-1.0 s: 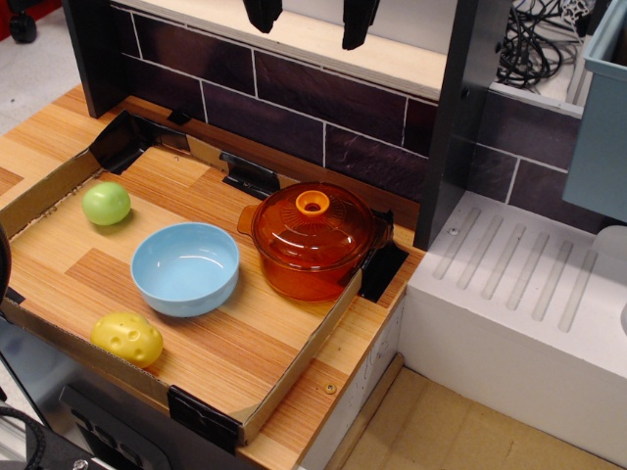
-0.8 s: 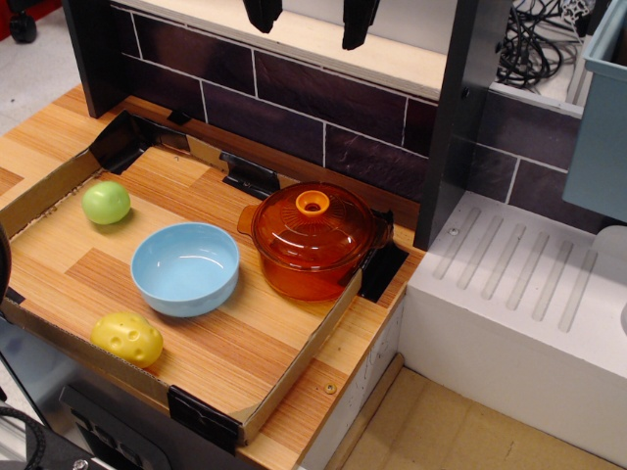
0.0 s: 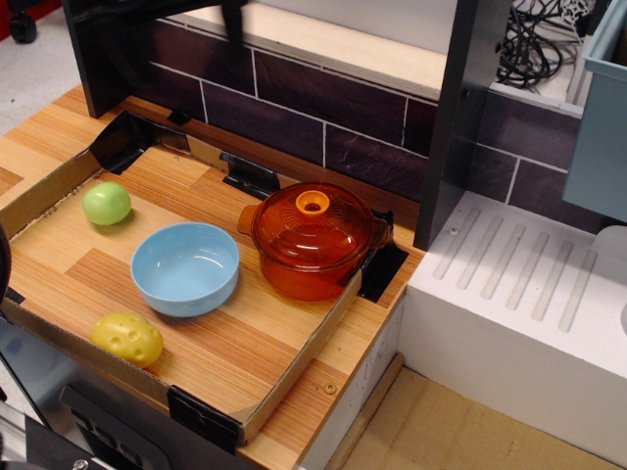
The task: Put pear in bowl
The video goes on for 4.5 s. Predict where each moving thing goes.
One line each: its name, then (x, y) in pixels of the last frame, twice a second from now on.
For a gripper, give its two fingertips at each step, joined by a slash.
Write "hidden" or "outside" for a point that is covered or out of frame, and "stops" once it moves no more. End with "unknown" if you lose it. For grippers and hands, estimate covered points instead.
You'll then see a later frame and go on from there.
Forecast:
green toy pear: (106, 203) (106, 203) (106, 203) (106, 203) (106, 203) (129, 179) (153, 156) (174, 150) (187, 215) (153, 258)
black robot gripper: (140, 82)/(235, 49) (90, 143)/(168, 104) (71, 187)/(140, 152) (75, 203)/(143, 171) (78, 221)/(144, 193) (105, 203)/(167, 176) (131, 186)/(191, 159) (153, 184)/(213, 160) (160, 250)/(229, 230) (135, 246)/(221, 222)

